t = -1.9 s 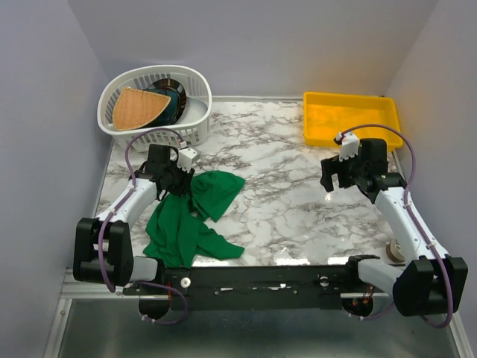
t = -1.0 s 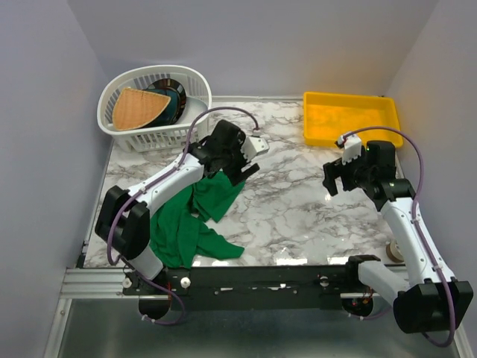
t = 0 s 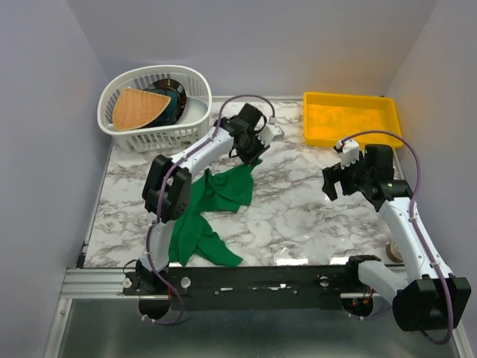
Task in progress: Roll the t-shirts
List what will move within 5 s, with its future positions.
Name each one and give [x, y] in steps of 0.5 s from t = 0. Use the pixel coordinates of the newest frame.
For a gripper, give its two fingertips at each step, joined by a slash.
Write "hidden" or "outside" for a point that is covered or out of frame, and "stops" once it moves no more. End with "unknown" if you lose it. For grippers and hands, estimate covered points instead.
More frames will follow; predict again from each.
green t-shirt: [209, 214] [278, 146] [268, 159] [242, 199] [241, 200] [241, 198] [246, 179] [261, 165] [265, 198] stops
robot's left gripper: [255, 164]/[255, 164] [286, 90]/[286, 90] [261, 85]/[261, 85] [182, 164]/[198, 174] [183, 175]/[201, 186] [191, 178]/[193, 180] [200, 147]/[200, 147] [185, 160]/[195, 175] [187, 170]/[202, 187] [195, 164]/[210, 174] [194, 169]/[208, 179]
robot's right gripper: [324, 188]/[345, 177] [332, 179]/[355, 170] [328, 178]/[348, 164] [311, 195]/[322, 176] [288, 167]/[300, 155] [280, 175]/[291, 167] [287, 151]/[287, 151] [320, 183]/[324, 177] [308, 190]/[319, 177] [290, 146]/[299, 142] [291, 153]/[299, 152]

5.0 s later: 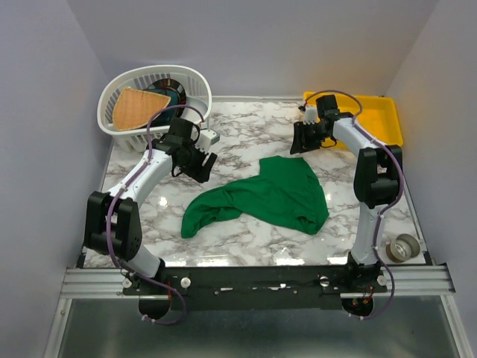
robot's left gripper: [194, 169]/[208, 179] [192, 169]/[206, 178] [191, 168]/[205, 178] [190, 167]/[204, 177] [188, 166]/[202, 177] [188, 168]/[202, 179] [187, 172]/[201, 184] stops
robot's right gripper: [291, 153]/[299, 152] [296, 154]/[304, 153] [296, 159]/[303, 159] [298, 157]/[298, 157] [309, 136]/[309, 136] [294, 162]/[305, 160] [293, 153]/[304, 153] [294, 155]/[304, 155] [293, 155]/[302, 156] [294, 157]/[303, 159] [294, 160]/[298, 160]

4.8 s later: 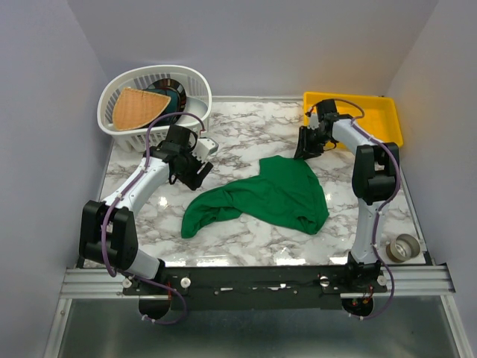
green t-shirt: [265, 198] [265, 198] [267, 191] [266, 194] [274, 178] [268, 155] [280, 202] [292, 222] [292, 222] [292, 222] [290, 215]
robot's left gripper: [187, 173]/[200, 185] [187, 173]/[200, 185] [188, 170]/[201, 183] [195, 191]/[206, 204] [203, 180]/[203, 180] [175, 149]/[175, 149] [188, 177]/[195, 192] [208, 186]/[216, 198] [230, 187]/[238, 197] [226, 197]/[234, 207] [229, 205]/[229, 205]
robot's right gripper: [294, 158]/[301, 159] [295, 159]/[295, 159] [305, 130]/[305, 130] [315, 150]/[315, 150] [334, 121]/[334, 121] [382, 118]/[382, 118] [363, 134]/[363, 134] [344, 158]/[344, 158] [343, 162]/[343, 162] [340, 163]/[340, 163] [338, 164]/[338, 164]

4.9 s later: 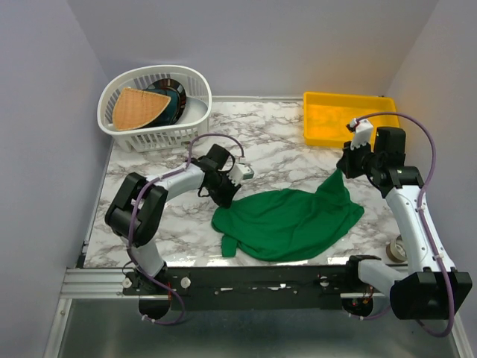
green t-shirt: [291, 221] [280, 175] [267, 190] [267, 193] [267, 193] [267, 193] [268, 193] [271, 192] stops
robot's left gripper: [229, 204]/[230, 206] [225, 155]/[225, 155] [202, 193]/[205, 210] [203, 185]/[211, 196] [202, 186]/[209, 193] [203, 192]/[209, 197] [205, 182]/[205, 182] [213, 198]/[214, 205] [210, 202]/[215, 210] [213, 206]/[219, 212] [216, 205]/[221, 209]
robot's right gripper: [338, 164]/[338, 164] [354, 103]/[354, 103] [335, 176]/[335, 176] [331, 175]/[331, 175] [330, 175]/[330, 175] [330, 175]/[330, 175] [335, 163]/[335, 163] [344, 152]/[344, 152] [340, 177]/[340, 177] stops

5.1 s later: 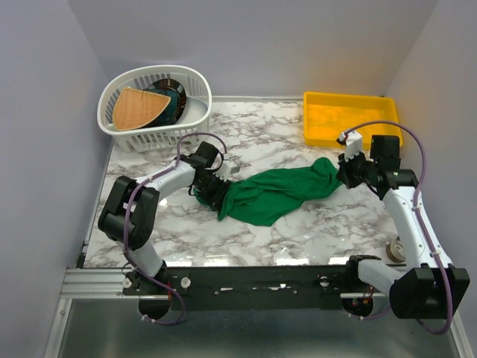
green t-shirt: [273, 192] [272, 190] [271, 191] [271, 191] [271, 191] [271, 191] [271, 191] [268, 178] [268, 130] [279, 104] [302, 143]
robot's left gripper: [217, 205]/[222, 209] [228, 196]/[230, 198] [228, 195]/[229, 196] [221, 201]/[226, 204] [223, 203]/[226, 204] [222, 206]/[227, 208] [229, 204]/[229, 205] [211, 175]/[211, 175] [166, 91]/[166, 91] [124, 38]/[124, 38] [112, 110]/[112, 110]
robot's right gripper: [338, 176]/[338, 176] [337, 175]/[337, 175] [337, 175]/[337, 175] [336, 177]/[336, 177] [336, 177]/[336, 177] [336, 177]/[336, 177] [336, 177]/[336, 177] [343, 153]/[343, 153] [394, 57]/[394, 57] [462, 1]/[462, 1] outside

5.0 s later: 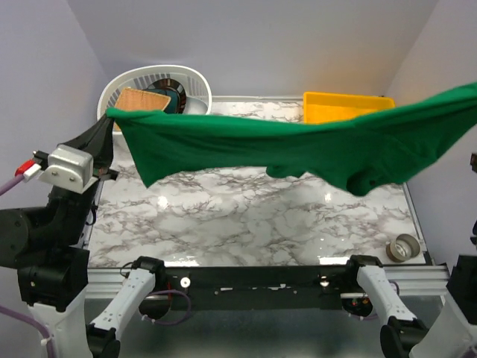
green t-shirt: [302, 143] [285, 212] [275, 239] [273, 239] [273, 239] [273, 239] [275, 226] [283, 170] [294, 143] [289, 159] [274, 200]
robot's left gripper: [113, 110]/[113, 110] [187, 171]/[187, 171] [192, 173]/[203, 177] [189, 197]/[197, 200] [190, 204]/[198, 207] [196, 205]/[198, 205] [194, 166]/[194, 166] [174, 123]/[174, 123] [138, 88]/[138, 88] [81, 106]/[81, 106] [146, 109]/[146, 109]
robot's right gripper: outside [389, 129]/[389, 129] [342, 173]/[342, 173] [341, 160]/[341, 160] [340, 165]/[340, 165] [340, 168]/[340, 168] [354, 134]/[354, 134] [391, 82]/[391, 82] [471, 68]/[471, 68] outside [429, 89]/[429, 89]

